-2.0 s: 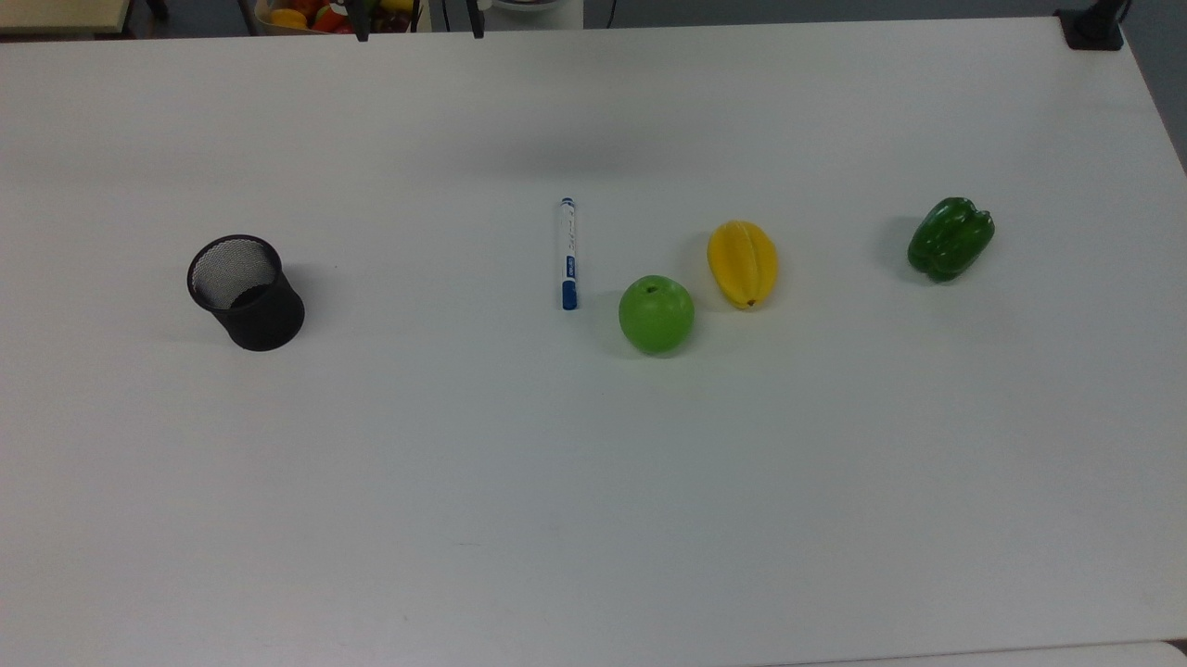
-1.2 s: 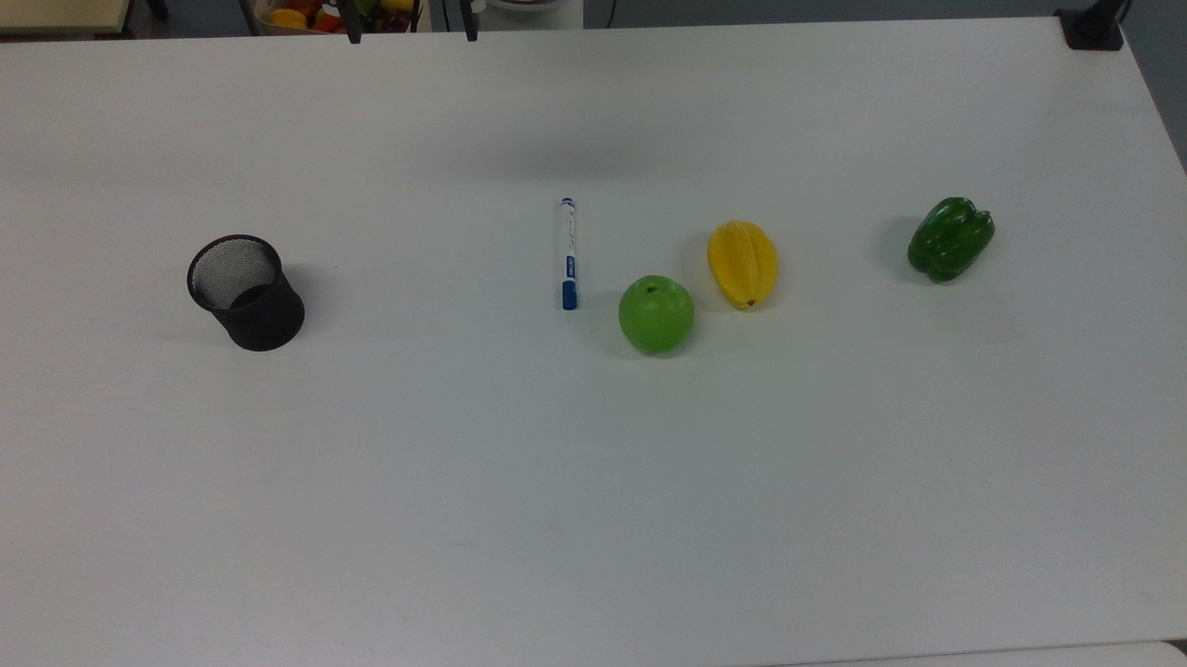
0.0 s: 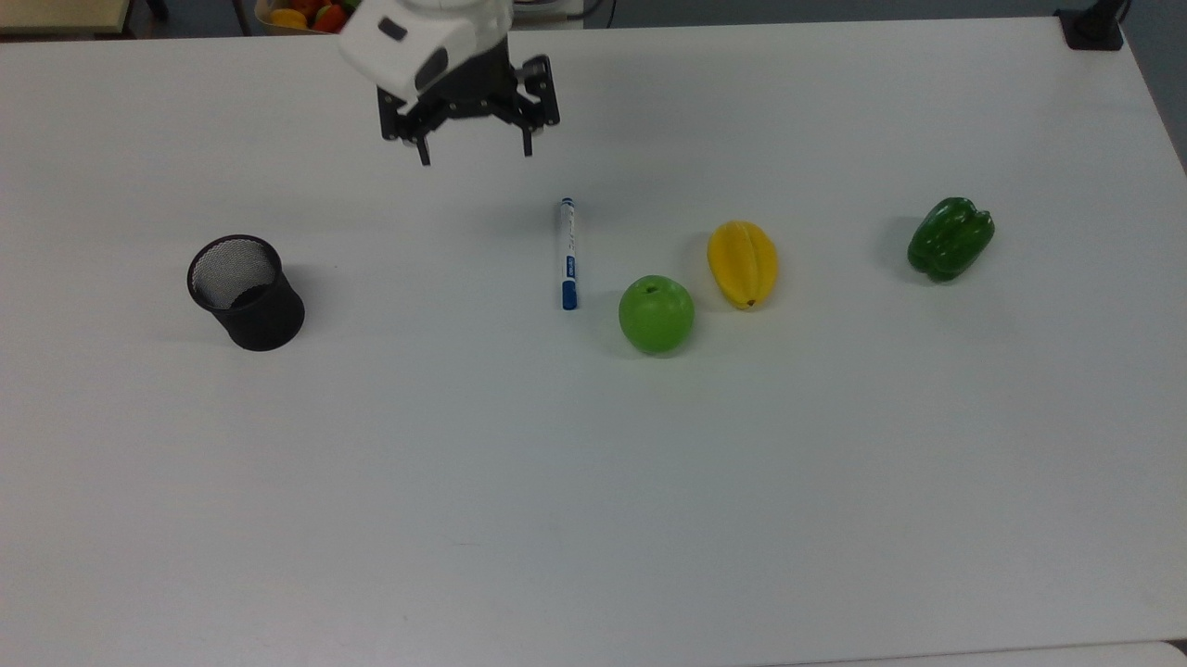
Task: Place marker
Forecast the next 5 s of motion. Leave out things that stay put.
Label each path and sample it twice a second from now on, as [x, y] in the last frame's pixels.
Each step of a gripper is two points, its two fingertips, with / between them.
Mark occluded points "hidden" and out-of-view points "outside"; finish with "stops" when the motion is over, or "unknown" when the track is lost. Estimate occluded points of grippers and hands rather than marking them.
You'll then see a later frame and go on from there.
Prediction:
white marker with blue cap: [569, 254] [569, 254] [569, 254] [569, 254] [569, 254] [564, 247] [540, 221] [480, 167] [390, 137] [287, 157] [209, 207]
black two-finger gripper: [425, 163]/[529, 154] [463, 228]/[559, 223] [485, 259]/[573, 252] [516, 279]/[588, 276] [546, 287]/[580, 285] [553, 280]/[572, 278] [528, 251]/[549, 249] [464, 190]/[489, 191] [367, 155]/[394, 158] [260, 173]/[285, 178] [181, 220]/[204, 224]

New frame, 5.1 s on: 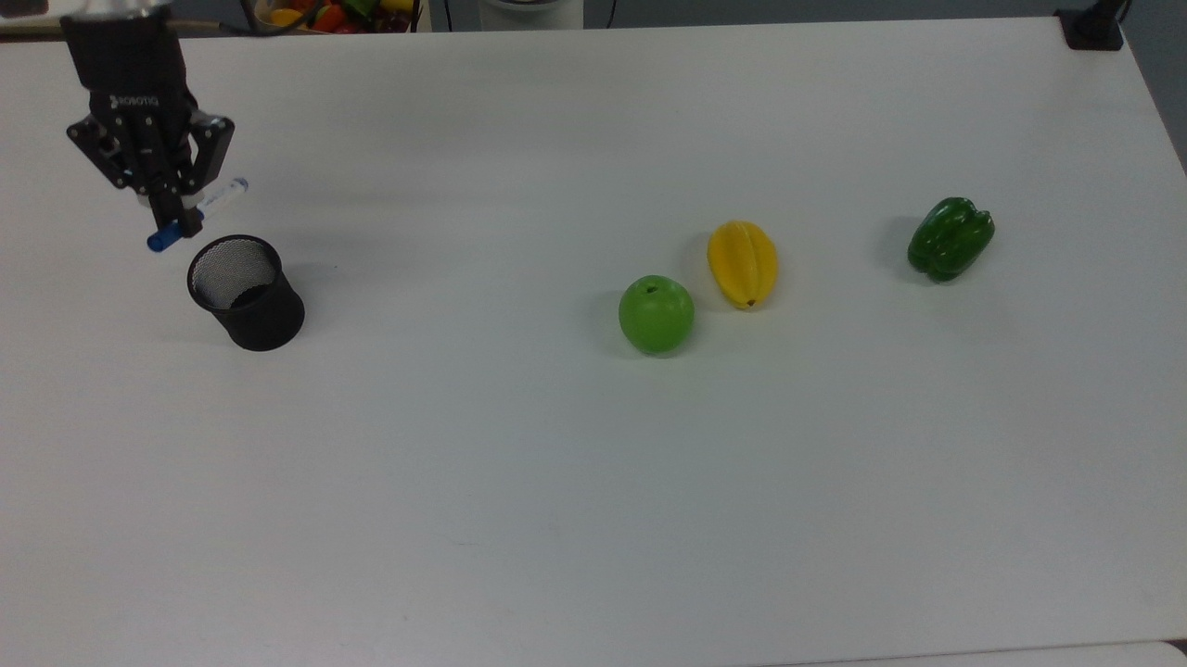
white marker with blue cap: [197, 215] [177, 261] [192, 283] [219, 293] [232, 293] stops
black two-finger gripper: [169, 228]/[191, 232] [149, 272]/[172, 276] [163, 294]/[185, 298] [182, 304]/[211, 308] [167, 305]/[225, 307] [160, 285]/[237, 285] [175, 216]/[275, 202] [205, 75]/[304, 65] outside outside outside

